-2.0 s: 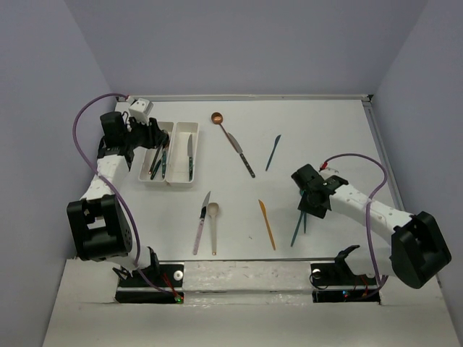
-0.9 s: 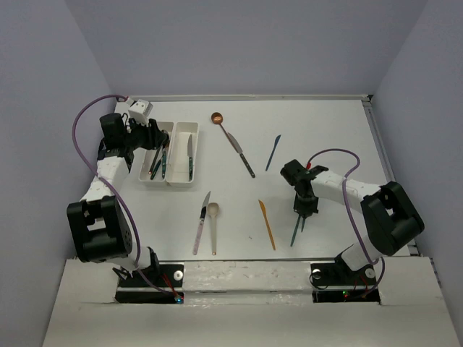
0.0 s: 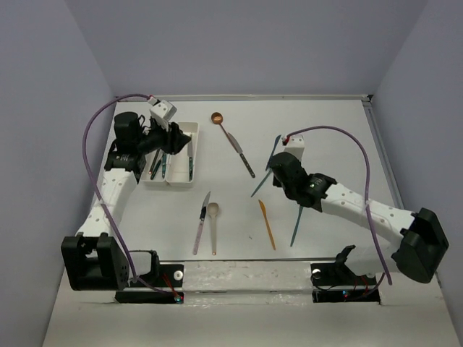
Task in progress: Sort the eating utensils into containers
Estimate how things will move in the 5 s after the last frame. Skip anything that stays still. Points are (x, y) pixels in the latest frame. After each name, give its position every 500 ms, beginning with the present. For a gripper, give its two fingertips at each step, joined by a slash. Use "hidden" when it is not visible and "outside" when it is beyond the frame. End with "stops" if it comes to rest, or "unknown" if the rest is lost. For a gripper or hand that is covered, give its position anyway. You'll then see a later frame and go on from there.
teal plastic spoon: (265, 180) (265, 180) (265, 180) (264, 179) (265, 178) (264, 166) (166, 126) (156, 154) (161, 158) stops
robot's left gripper: (182, 132)/(190, 137) (226, 157)/(234, 167) (261, 173)/(267, 183) (265, 174)/(270, 181) (269, 177)/(269, 177) (273, 164)/(273, 164) (168, 122)/(168, 122) (157, 150)/(157, 150) (156, 152)/(162, 153) (154, 146)/(163, 147) (154, 147)/(163, 148)
robot's right gripper: (280, 171)/(280, 171) (280, 167)/(291, 171) (306, 176)/(317, 182) (309, 182)/(321, 187) (313, 183)/(324, 189) (316, 185)/(327, 191) (317, 188)/(328, 194) (317, 190)/(328, 195) (300, 209)/(312, 212) (288, 224)/(299, 227) (296, 228)/(297, 228)

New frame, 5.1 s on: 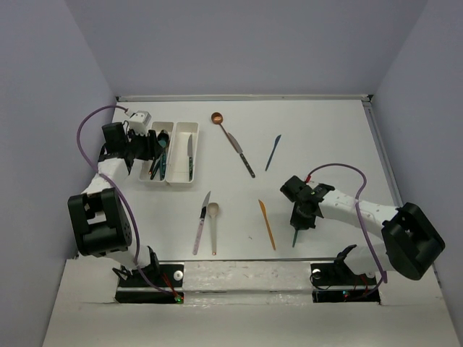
teal plastic knife: (297, 223) (288, 199) (272, 158) (254, 155) (247, 155) (238, 153) (217, 147) (189, 150) (184, 154) stops
robot's left gripper: (154, 147)/(164, 149) (157, 145)/(166, 147) (215, 142)/(224, 151) (241, 150)/(249, 159) (244, 145)/(252, 154) (252, 154)/(253, 155) (207, 135)/(207, 135) (186, 146)/(186, 146) (184, 149)/(191, 151) (182, 137)/(190, 140) (172, 144)/(184, 149)
robot's right gripper: (296, 228)/(296, 228) (296, 205)/(296, 205) (270, 165)/(270, 165) (252, 163)/(252, 163) (246, 163)/(246, 163) (244, 165)/(244, 165) (241, 172)/(248, 171) (251, 180)/(257, 179) (257, 189)/(266, 189) (260, 228)/(270, 226) (265, 237)/(266, 236)

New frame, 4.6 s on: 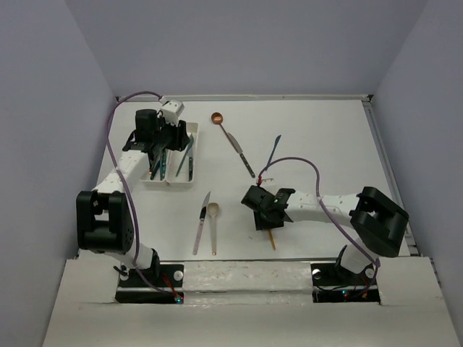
orange plastic knife: (267, 224) (266, 226) (256, 205) (231, 167) (206, 156) (208, 160) (189, 157) stops
robot's left gripper: (181, 137)/(190, 140) (170, 143)/(183, 149) (173, 148)/(185, 154) (204, 157)/(214, 168) (204, 153)/(214, 162) (212, 155)/(212, 155) (185, 151)/(185, 151) (182, 146)/(189, 148) (176, 142)/(188, 145) (168, 143)/(183, 150) (169, 147)/(184, 154)
robot's right gripper: (259, 229)/(270, 228) (265, 237)/(265, 237) (265, 215)/(265, 215) (229, 176)/(229, 176) (209, 169)/(209, 169) (207, 168)/(207, 168) (215, 178)/(232, 172) (230, 188)/(247, 183) (265, 164)/(281, 166) (265, 153)/(279, 154) (270, 160)/(270, 160)

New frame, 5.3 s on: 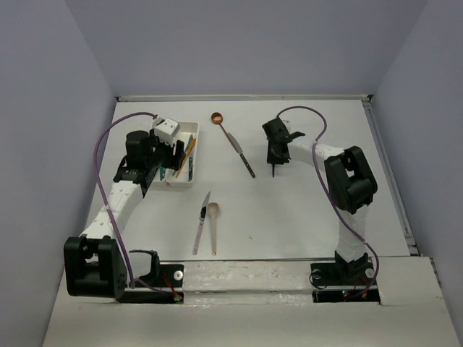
dark blue plastic knife: (273, 158) (249, 139) (211, 142) (202, 141) (193, 144) (178, 147) (181, 152) (188, 157) stops
robot's left gripper: (170, 147)/(185, 154) (184, 144)/(198, 154) (198, 146)/(211, 156) (197, 138)/(208, 144) (208, 148)/(208, 148) (180, 146)/(180, 146) (181, 147)/(186, 149) (176, 143)/(188, 146) (169, 142)/(184, 148) stops
robot's right gripper: (274, 163)/(274, 163) (252, 152)/(252, 152) (212, 156)/(212, 156) (207, 156)/(207, 156) (205, 158)/(205, 158) (207, 167)/(218, 162) (221, 180)/(232, 176) (213, 227)/(225, 222) (207, 240)/(218, 236) (213, 238)/(215, 238) (216, 236)/(217, 236)

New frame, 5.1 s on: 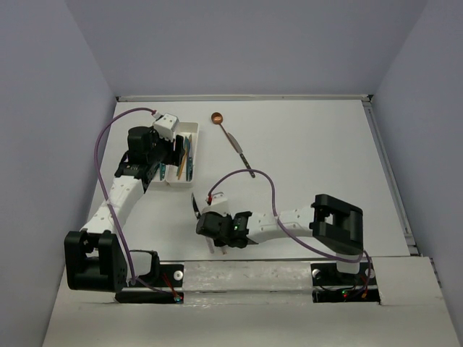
beige spoon: (216, 228) (217, 227) (219, 222) (216, 202) (211, 180) (210, 169) (209, 167) (209, 168) (205, 167) hidden hidden
robot's left gripper: (170, 145)/(185, 151) (172, 146)/(187, 152) (179, 150)/(191, 157) (183, 151)/(196, 160) (202, 161)/(213, 171) (201, 156)/(212, 164) (203, 157)/(214, 164) (209, 163)/(215, 166) (212, 164)/(212, 164) (163, 132)/(163, 132) (153, 145)/(153, 145)
robot's right gripper: (218, 236)/(219, 236) (220, 234)/(222, 234) (221, 229)/(222, 229) (225, 210)/(226, 209) (213, 180)/(214, 180) (211, 175)/(213, 175) (211, 175)/(212, 175) (210, 175)/(211, 175) (208, 175)/(208, 175) (222, 176)/(225, 175) (237, 186)/(240, 186)

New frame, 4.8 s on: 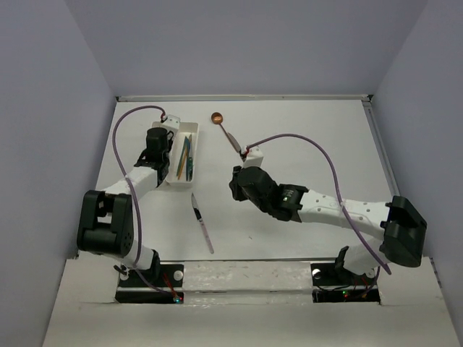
steel knife with pink handle: (203, 223) (203, 223) (203, 223) (203, 223) (203, 223) (203, 223) (202, 222) (204, 218) (205, 201) (187, 149) (180, 144)
robot's left gripper: (155, 145)/(155, 145) (155, 149)/(155, 149) (156, 148)/(164, 151) (151, 141)/(163, 144) (135, 152)/(148, 155) (141, 165)/(152, 168) (140, 164)/(148, 166) (140, 162)/(150, 164) (137, 151)/(151, 155) (129, 156)/(147, 159) (129, 160)/(146, 163)
robot's right gripper: (230, 183)/(233, 182) (239, 186)/(242, 186) (245, 187)/(248, 187) (223, 199)/(233, 195) (199, 230)/(209, 224) (201, 232)/(210, 227) (201, 231)/(208, 228) (207, 227)/(207, 227) (209, 212)/(209, 212) (192, 141)/(192, 141) (182, 150)/(182, 150)

